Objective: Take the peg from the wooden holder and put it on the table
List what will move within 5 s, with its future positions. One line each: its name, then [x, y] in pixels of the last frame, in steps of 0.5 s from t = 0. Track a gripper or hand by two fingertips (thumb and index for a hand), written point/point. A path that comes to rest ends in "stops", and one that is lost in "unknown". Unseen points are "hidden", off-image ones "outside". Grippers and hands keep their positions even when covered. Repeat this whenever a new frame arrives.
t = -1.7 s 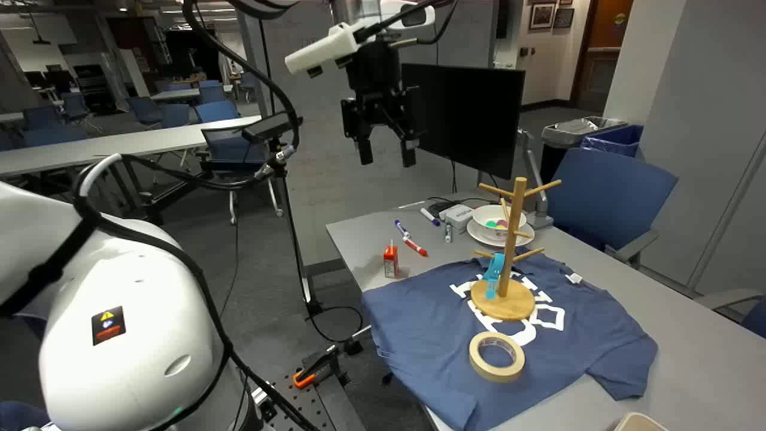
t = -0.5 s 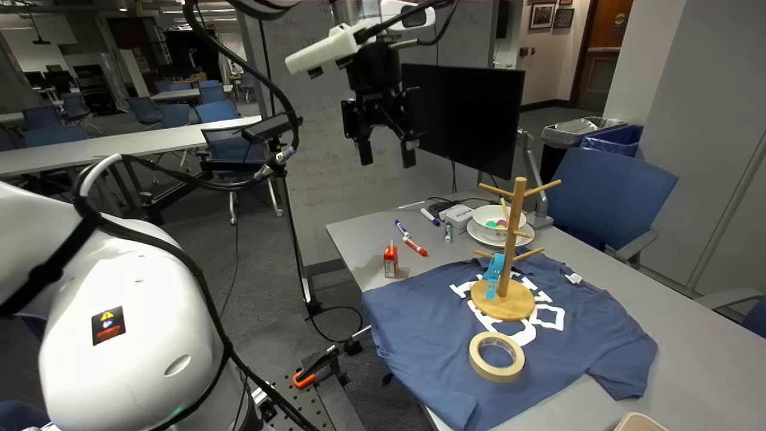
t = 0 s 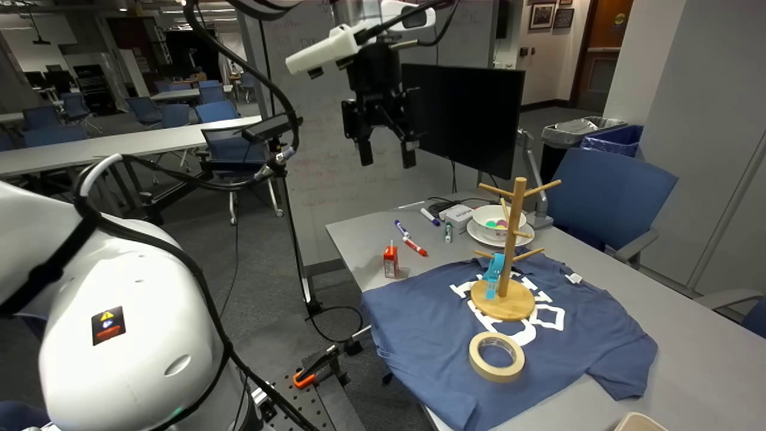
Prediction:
human hand: outside outside outside [8, 334]/[31, 333] outside outside [2, 384]/[12, 365] [2, 381]/[16, 360] [0, 391]/[7, 377] [3, 395]/[17, 391] outside
gripper: [407, 167]/[369, 165] [413, 171]/[375, 168] [425, 196]/[389, 189] [442, 221]/[407, 210] [444, 229]/[411, 218] [448, 241]/[415, 227] [470, 273]/[436, 255] [479, 287]/[447, 268] [484, 290]/[452, 271] [496, 293]/[463, 275] [507, 287]/[473, 272]

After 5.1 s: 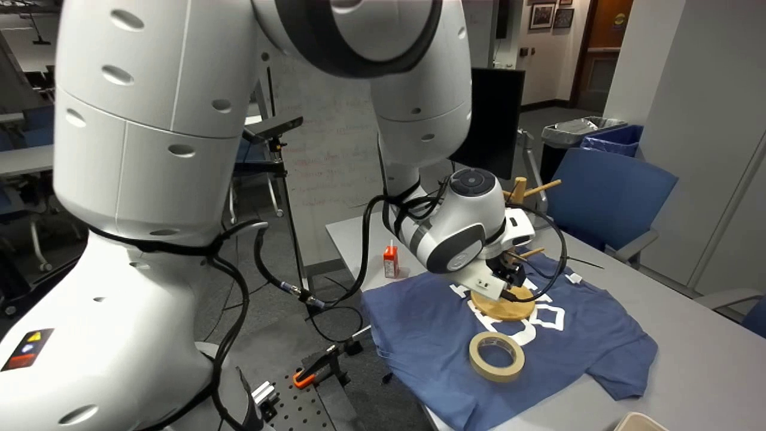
gripper: [507, 286]/[474, 270] [512, 289]/[478, 276] [511, 289]/[477, 276] [512, 288]/[477, 275] [515, 282]/[481, 270] [508, 279]/[486, 272] [501, 277]/[490, 273] [499, 276]/[488, 272] [488, 272]/[477, 269] [478, 266]/[468, 262] [465, 254]/[454, 250]

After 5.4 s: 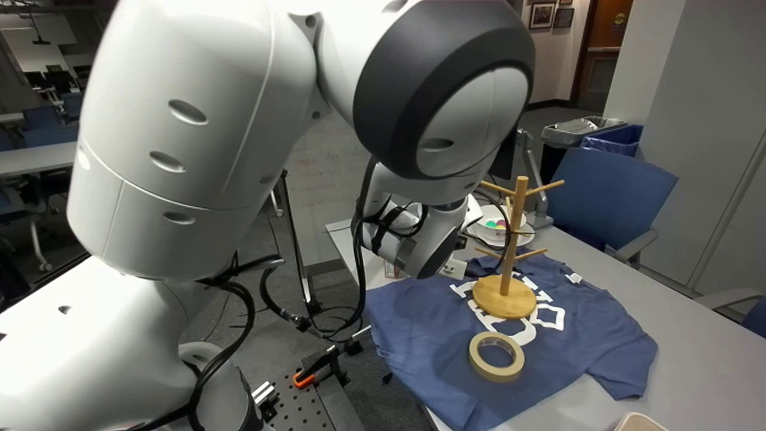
blue plastic peg: hidden hidden [423, 278] [424, 291] [426, 300] [436, 305] [444, 309] [449, 314] [455, 318] stops
gripper: [442, 246]/[432, 243] [428, 262]/[418, 258] [426, 281]/[417, 275] [428, 293]/[419, 286] [428, 301]/[420, 293] [438, 309]/[430, 300] [451, 315]/[436, 297] [464, 322]/[439, 296] [476, 311]/[446, 289] [481, 287]/[446, 271] [477, 265]/[440, 253]

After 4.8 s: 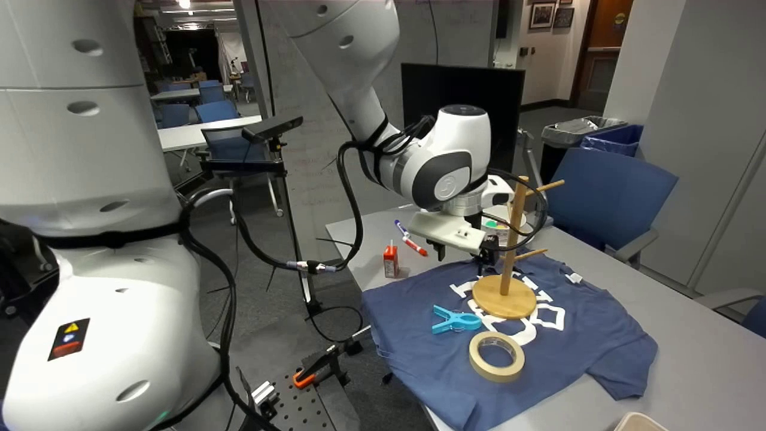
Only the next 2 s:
gripper: [478, 273]/[442, 259] [479, 259]/[441, 249] stops

